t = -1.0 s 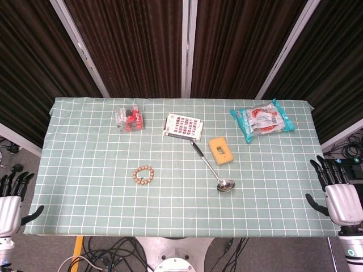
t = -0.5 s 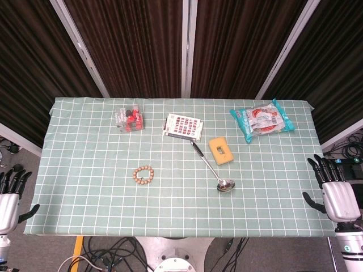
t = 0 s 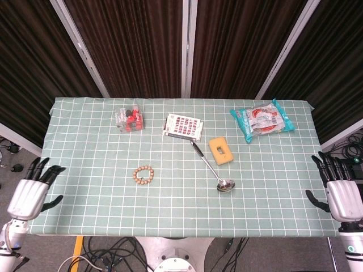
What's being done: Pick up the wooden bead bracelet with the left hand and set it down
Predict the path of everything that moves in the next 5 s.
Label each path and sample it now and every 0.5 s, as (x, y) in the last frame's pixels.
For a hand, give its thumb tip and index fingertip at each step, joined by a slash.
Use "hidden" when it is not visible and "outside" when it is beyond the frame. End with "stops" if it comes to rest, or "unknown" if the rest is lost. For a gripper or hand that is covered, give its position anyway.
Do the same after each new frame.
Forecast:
wooden bead bracelet: (143, 175) (143, 175) (143, 175) (143, 175) (143, 175) (142, 179) (141, 181) (141, 176) (137, 172) (133, 172) (132, 173)
left robot hand: (62, 196)/(65, 168) (115, 193)/(128, 175) (134, 188)/(148, 176) (137, 183)/(147, 173) (138, 182)/(146, 175) (139, 184)/(142, 179) (140, 184)/(143, 177) (141, 182)/(144, 176) (135, 182)/(140, 174) (129, 181)/(137, 173) (127, 182)/(137, 174)
right robot hand: (307, 190)/(313, 156) (309, 191)/(315, 156) (309, 192)/(317, 156) (309, 193)/(317, 157) (310, 193)/(319, 157) (311, 193)/(320, 157) (312, 192)/(323, 156) (316, 189)/(329, 151) (320, 186)/(334, 148) stops

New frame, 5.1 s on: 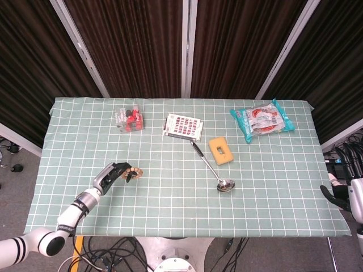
wooden bead bracelet: (132, 173) (133, 173) (134, 173) (136, 172) (137, 171) (137, 171) (137, 173) (137, 172) (139, 168) (137, 167) (137, 171)
left robot hand: (127, 182)/(137, 174) (127, 182)/(136, 174) (128, 182)/(137, 175) (136, 183)/(141, 175) (136, 183)/(141, 175) (133, 183)/(141, 175) (133, 184)/(141, 176) (130, 182)/(142, 180) (135, 176)/(143, 174) (139, 176)/(141, 169) (133, 178)/(133, 165)

